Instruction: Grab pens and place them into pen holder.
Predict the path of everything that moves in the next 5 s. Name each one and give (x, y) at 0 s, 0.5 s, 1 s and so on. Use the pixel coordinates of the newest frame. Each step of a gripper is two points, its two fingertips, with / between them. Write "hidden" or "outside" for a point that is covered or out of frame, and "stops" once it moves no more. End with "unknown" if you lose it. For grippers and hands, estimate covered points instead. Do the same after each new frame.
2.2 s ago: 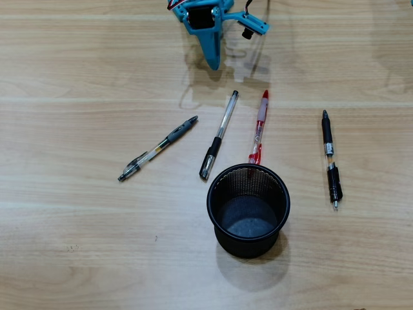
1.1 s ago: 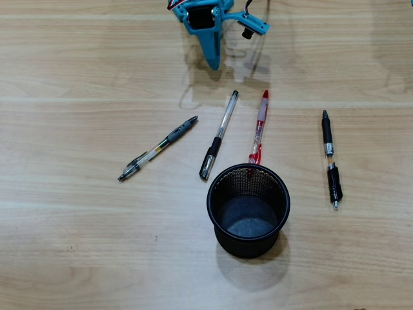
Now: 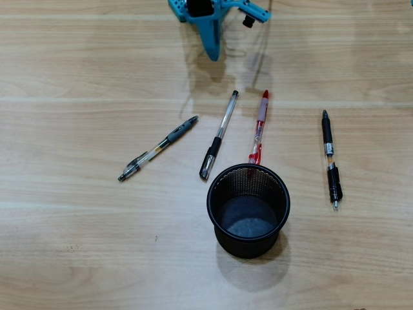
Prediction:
grey grip pen: (158, 149) (158, 149) (158, 149) (158, 149) (158, 149) (158, 149) (158, 149) (162, 151) (207, 126) (262, 95) (287, 103)
blue robot gripper: (214, 59)/(215, 61) (211, 57)/(214, 57) (199, 81)/(204, 83) (187, 106)/(193, 109) (173, 123)/(183, 130) (155, 130)/(173, 143) (148, 138)/(168, 155) (160, 148)/(169, 157) (205, 130)/(216, 133) (258, 105)/(274, 102) (282, 116)/(300, 111)

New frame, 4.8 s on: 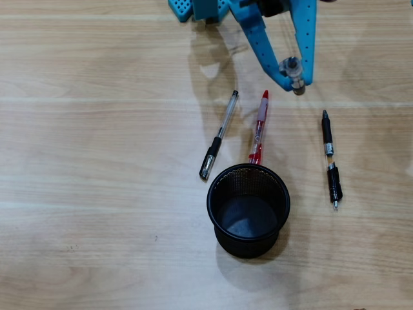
grey grip pen: (295, 76) (276, 142) (257, 208) (241, 223) (244, 220) stops
blue robot gripper: (290, 90)/(308, 84) (270, 155)/(287, 151) (251, 221)/(266, 218) (230, 222)/(258, 215) (233, 125)/(241, 125) (216, 49)/(224, 49) (204, 70)/(211, 71) (233, 86)/(241, 86) (225, 100)/(238, 101) (216, 115)/(235, 116) (213, 126)/(235, 128)

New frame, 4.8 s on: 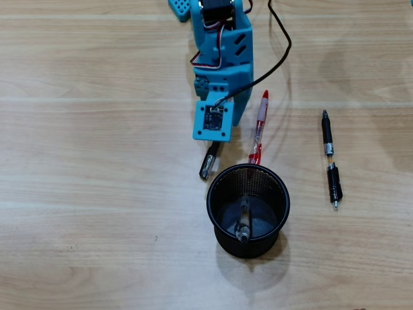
clear pen with black cap: (219, 136) (219, 136) (225, 135) (226, 132) (219, 111) (228, 108) (247, 138) (261, 164) (252, 171) (240, 191) (223, 213)
blue robot gripper: (214, 123)/(236, 125) (212, 131)/(233, 133) (222, 132)/(231, 134) (223, 131)/(233, 133) (218, 110)/(228, 110) (225, 110)/(241, 110) (242, 144)/(258, 141) (254, 172)/(270, 168) (244, 178)/(262, 174) (231, 173)/(257, 169) (223, 147)/(255, 140)

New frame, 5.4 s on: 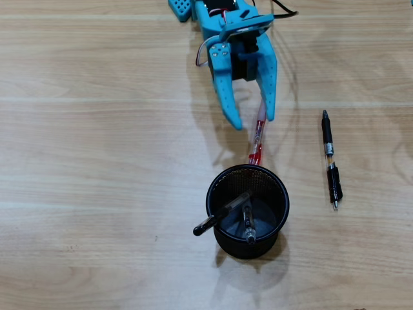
red pen: (259, 134) (259, 134) (259, 134) (259, 134) (259, 134) (259, 134) (260, 134) (268, 135) (272, 136) (276, 136) (282, 136)
blue robot gripper: (239, 129)/(270, 121) (264, 110)/(270, 110) (261, 95)/(267, 95) (259, 79)/(265, 79) (271, 104)/(278, 105) (255, 116)/(267, 118) (251, 127)/(271, 130) (262, 131)/(275, 134) (267, 133)/(276, 135) (272, 130)/(282, 132) (279, 127)/(289, 128)

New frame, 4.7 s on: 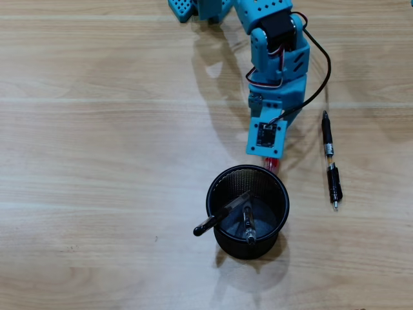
grey grip pen: (248, 222) (248, 222) (248, 222) (248, 222) (247, 224) (246, 225) (246, 225) (246, 225) (245, 225) (239, 225) (239, 225)
red pen: (279, 136) (285, 136) (291, 136) (289, 133) (269, 117) (270, 78) (269, 120) (263, 185) (258, 204) (250, 224) (250, 224)
blue robot gripper: (276, 128)/(285, 130) (282, 126)/(292, 128) (288, 123)/(298, 125) (286, 122)/(296, 124) (263, 110)/(276, 109) (261, 89)/(277, 84) (260, 133)/(276, 127) (254, 191)/(270, 186) (250, 197)/(267, 194) (253, 169)/(277, 162) (297, 100)/(303, 99)

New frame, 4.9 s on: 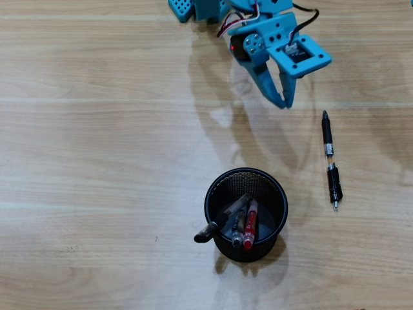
black click pen: (331, 160) (331, 160) (331, 160) (331, 160) (331, 160) (331, 160) (331, 157) (332, 148) (333, 140) (329, 115) (322, 88)
blue robot gripper: (283, 108)/(289, 107) (354, 68)/(359, 67) (374, 94)/(379, 92) (348, 117)/(356, 114) (323, 133)/(345, 127) (313, 142)/(345, 134) (315, 145)/(341, 138) (319, 137)/(339, 132) (323, 129)/(337, 125) (308, 114)/(322, 108) (295, 101)/(311, 94)

